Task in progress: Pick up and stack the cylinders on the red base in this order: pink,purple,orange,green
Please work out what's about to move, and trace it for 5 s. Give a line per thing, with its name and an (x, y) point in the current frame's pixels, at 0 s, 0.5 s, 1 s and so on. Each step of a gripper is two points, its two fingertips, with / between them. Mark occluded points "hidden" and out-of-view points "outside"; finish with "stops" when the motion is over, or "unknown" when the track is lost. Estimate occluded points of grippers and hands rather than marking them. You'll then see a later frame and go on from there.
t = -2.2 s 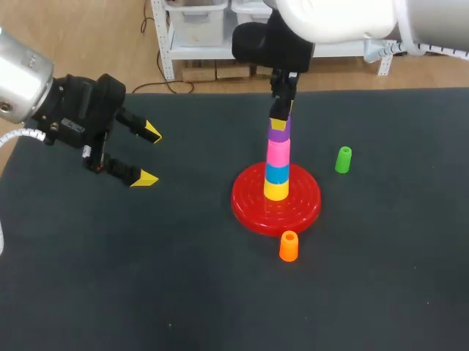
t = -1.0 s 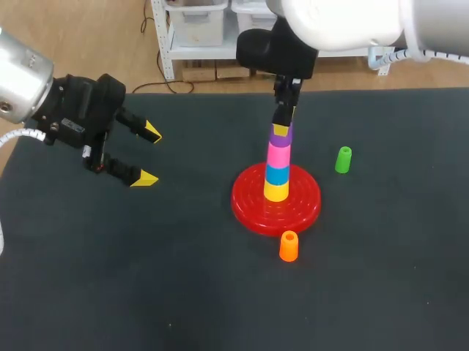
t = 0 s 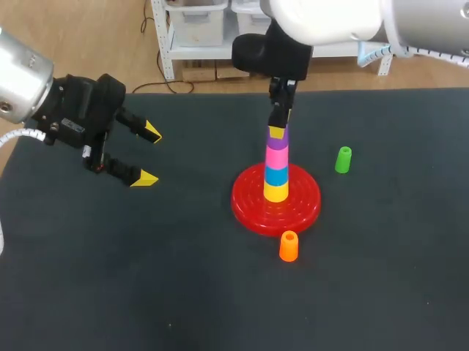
robot's right gripper: (277, 136)/(281, 124) (275, 135)/(279, 124) (270, 141)/(279, 110) (261, 143)/(270, 103) (256, 200)/(266, 156) (264, 253)/(276, 210) (272, 266)/(287, 226) (278, 262)/(294, 225) (279, 262)/(296, 228) (279, 265)/(296, 231) (279, 266)/(297, 233)

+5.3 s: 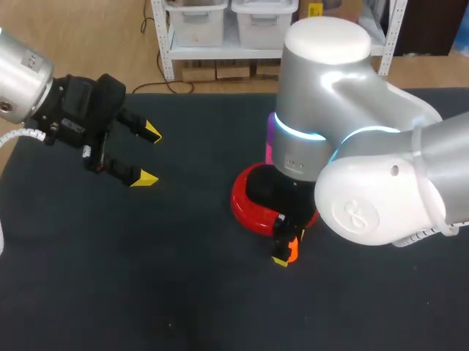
orange cylinder: (289, 247) (287, 252) (276, 231) (269, 170) (274, 118) (281, 104) (281, 108) stops
robot's right gripper: (282, 262)/(295, 238) (286, 255)/(293, 244) (275, 238)/(280, 226) (266, 177)/(269, 163) (280, 108)/(283, 95) (283, 102)/(286, 91) (282, 110)/(285, 100) stops

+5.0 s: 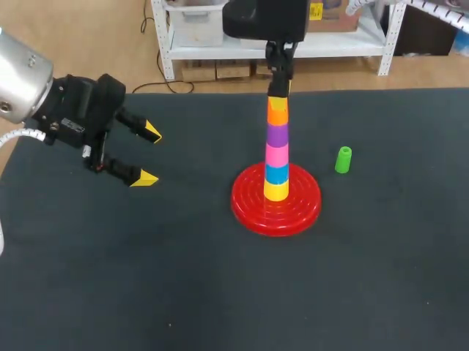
robot's right gripper: (279, 108)/(282, 98) (280, 109)/(283, 99) (281, 113)/(284, 103) (282, 113)/(286, 103) (280, 109)/(284, 99) (284, 101)/(288, 90) (282, 107)/(285, 97) (282, 108)/(285, 99) (284, 114)/(287, 104) (279, 119)/(283, 104) (278, 106)/(288, 76)

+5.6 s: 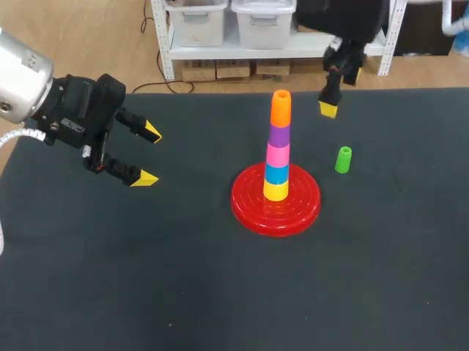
green cylinder: (344, 159) (344, 159) (344, 159) (344, 159) (344, 159) (344, 159) (344, 156) (330, 126) (314, 88) (298, 50) (285, 56)
robot's right gripper: (330, 113)/(349, 83) (341, 134)/(360, 107) (345, 153)/(361, 131) (344, 164)/(359, 141) (339, 167)/(354, 143) (339, 167)/(353, 145) (343, 160)/(347, 153) (340, 138)/(344, 131) (331, 77)/(337, 68) (296, 56)/(302, 45) (284, 61)/(289, 50)

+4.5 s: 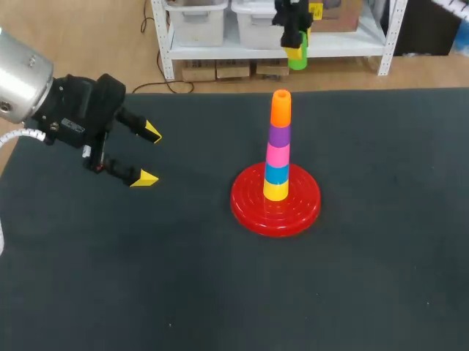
green cylinder: (298, 50) (285, 56) (283, 63) (284, 75) (282, 75) (282, 73) (282, 78) (282, 78) (282, 81) stops
robot's right gripper: (296, 56)/(302, 45) (284, 61)/(289, 50) (283, 69)/(287, 57) (285, 81)/(289, 70) (281, 81)/(285, 71) (281, 78)/(285, 68) (282, 85)/(285, 75) (282, 83)/(286, 73) (281, 88)/(285, 78) stops

